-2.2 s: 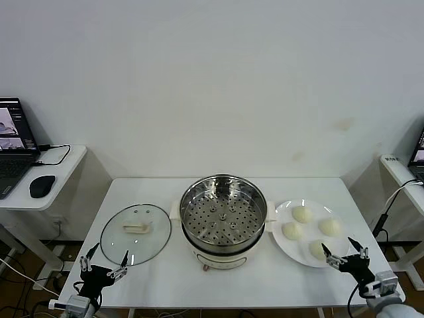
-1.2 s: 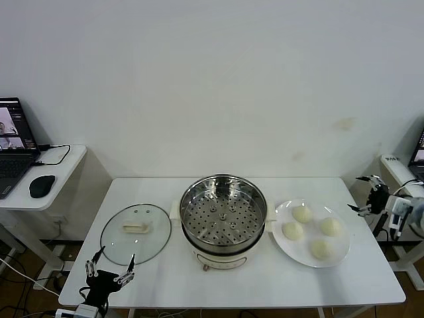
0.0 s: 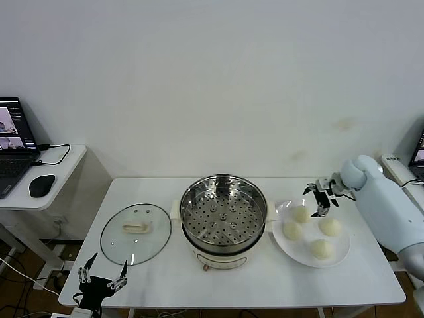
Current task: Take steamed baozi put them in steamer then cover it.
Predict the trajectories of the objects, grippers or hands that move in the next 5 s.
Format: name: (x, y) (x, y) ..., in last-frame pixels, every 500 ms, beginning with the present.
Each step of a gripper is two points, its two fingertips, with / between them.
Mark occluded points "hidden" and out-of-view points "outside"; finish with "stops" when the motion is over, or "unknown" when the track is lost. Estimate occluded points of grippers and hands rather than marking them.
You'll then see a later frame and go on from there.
white baozi: (302, 214) (302, 214) (302, 214) (302, 214) (303, 209) (297, 183) (263, 162) (235, 169) (229, 182) (224, 190) (223, 193)
robot's right gripper: (303, 198)/(310, 218) (301, 202)/(308, 222) (301, 205)/(307, 225) (302, 207)/(306, 222) (305, 201)/(309, 215) (294, 166)/(299, 181) (242, 153)/(254, 166) (216, 174)/(232, 181) (215, 184)/(232, 188) (214, 193)/(230, 196) (211, 194)/(230, 198)

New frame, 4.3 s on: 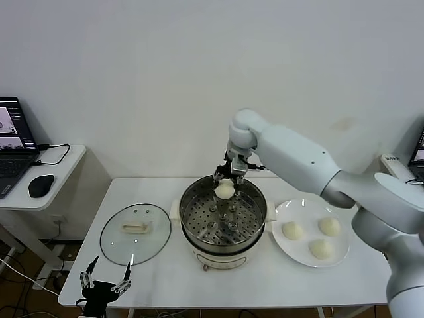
robot's left gripper: (99, 257)/(129, 263) (100, 258)/(130, 263) (102, 259)/(132, 265) (104, 259)/(134, 265) (110, 260)/(140, 268) (111, 264)/(140, 272) stops
robot's right gripper: (216, 191)/(233, 194) (212, 195)/(228, 199) (209, 185)/(232, 191) (236, 156)/(253, 176) (295, 173)/(302, 198) (302, 201)/(306, 224) (293, 209)/(296, 231) (293, 218)/(297, 239) (293, 221)/(296, 242) (292, 222)/(295, 242) (294, 223)/(296, 238)

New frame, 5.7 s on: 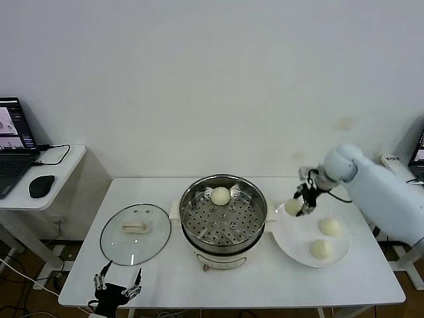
white baozi: (294, 207) (270, 180) (234, 187) (216, 201) (204, 209) (198, 214) stops
robot's left gripper: (113, 261)/(141, 269) (110, 256)/(139, 264) (111, 254)/(141, 261) (113, 253)/(142, 260) (114, 254)/(143, 261) (114, 254)/(143, 261) (116, 255)/(145, 263) (117, 256)/(146, 264) (120, 260)/(149, 268) (117, 262)/(145, 270) (117, 262)/(144, 270)
robot's right gripper: (291, 195)/(294, 211) (265, 173)/(269, 190) (230, 185)/(235, 202) (212, 197)/(216, 213) (200, 205)/(204, 221) (198, 203)/(204, 225) (212, 188)/(217, 212) (273, 187)/(278, 212) (306, 211)/(312, 236) (309, 224)/(315, 247) (315, 232)/(322, 254)

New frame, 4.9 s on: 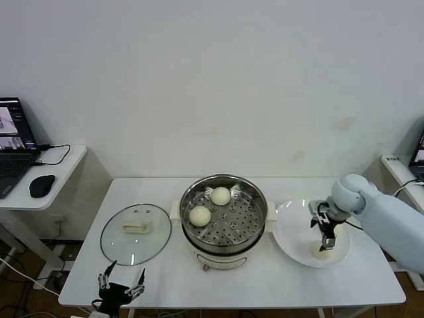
white baozi: (321, 249) (321, 249) (322, 248) (322, 247) (296, 231) (264, 212) (231, 193) (221, 209) (220, 225) (222, 234) (222, 234)
robot's left gripper: (117, 262)/(144, 269) (117, 263)/(145, 271) (118, 265)/(145, 272) (119, 264)/(146, 271) (117, 259)/(145, 266) (110, 255)/(138, 261) stops
robot's right gripper: (314, 230)/(321, 253) (318, 236)/(325, 259) (321, 240)/(328, 263) (323, 242)/(327, 256) (314, 215)/(318, 229) (259, 175)/(265, 188) (220, 184)/(233, 194) (213, 209)/(229, 213) (214, 227)/(231, 229) (214, 234)/(232, 236) (210, 214)/(237, 223)

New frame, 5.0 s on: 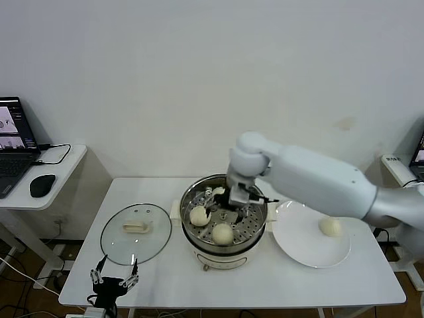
white baozi: (330, 227) (330, 227) (330, 227) (330, 227) (330, 227) (330, 227) (330, 226) (330, 225) (327, 210) (295, 184) (253, 182)
robot's left gripper: (107, 256)/(137, 260) (117, 253)/(145, 258) (119, 255)/(147, 260) (115, 257)/(143, 262) (115, 258)/(143, 263) (114, 260)/(142, 265) (114, 260)/(142, 265) (115, 259)/(143, 265) (117, 258)/(145, 263) (118, 254)/(146, 260) (113, 245)/(142, 250)
robot's right gripper: (210, 214)/(237, 223) (260, 173)/(275, 197) (309, 184)/(315, 207) (321, 202)/(327, 223) (328, 212)/(335, 234) (328, 216)/(336, 237) (328, 217)/(335, 238) (329, 221)/(334, 235) (331, 207)/(335, 222) (292, 175)/(295, 190) (248, 175)/(252, 190)

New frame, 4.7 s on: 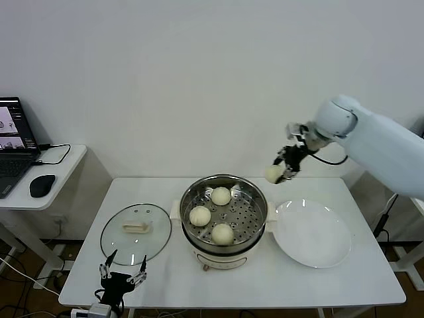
white baozi: (275, 174) (239, 187) (241, 198) (244, 209) (245, 213) stops
robot's left gripper: (117, 251)/(146, 257) (112, 243)/(141, 248) (112, 242)/(141, 247) (113, 242)/(142, 247) (115, 239)/(144, 244) (115, 242)/(144, 247) (108, 241)/(138, 244) (97, 232)/(127, 238) (114, 219)/(127, 234) (125, 219)/(129, 233) (127, 215)/(129, 230)
robot's right gripper: (271, 169)/(274, 184) (241, 185)/(244, 200) (241, 200)/(245, 215) (246, 209)/(249, 223) (247, 192)/(251, 214) (252, 145)/(243, 168) (294, 136)/(270, 148) (332, 193)/(307, 191) (345, 217)/(319, 212) (348, 231)/(322, 225) (349, 236)/(322, 230)

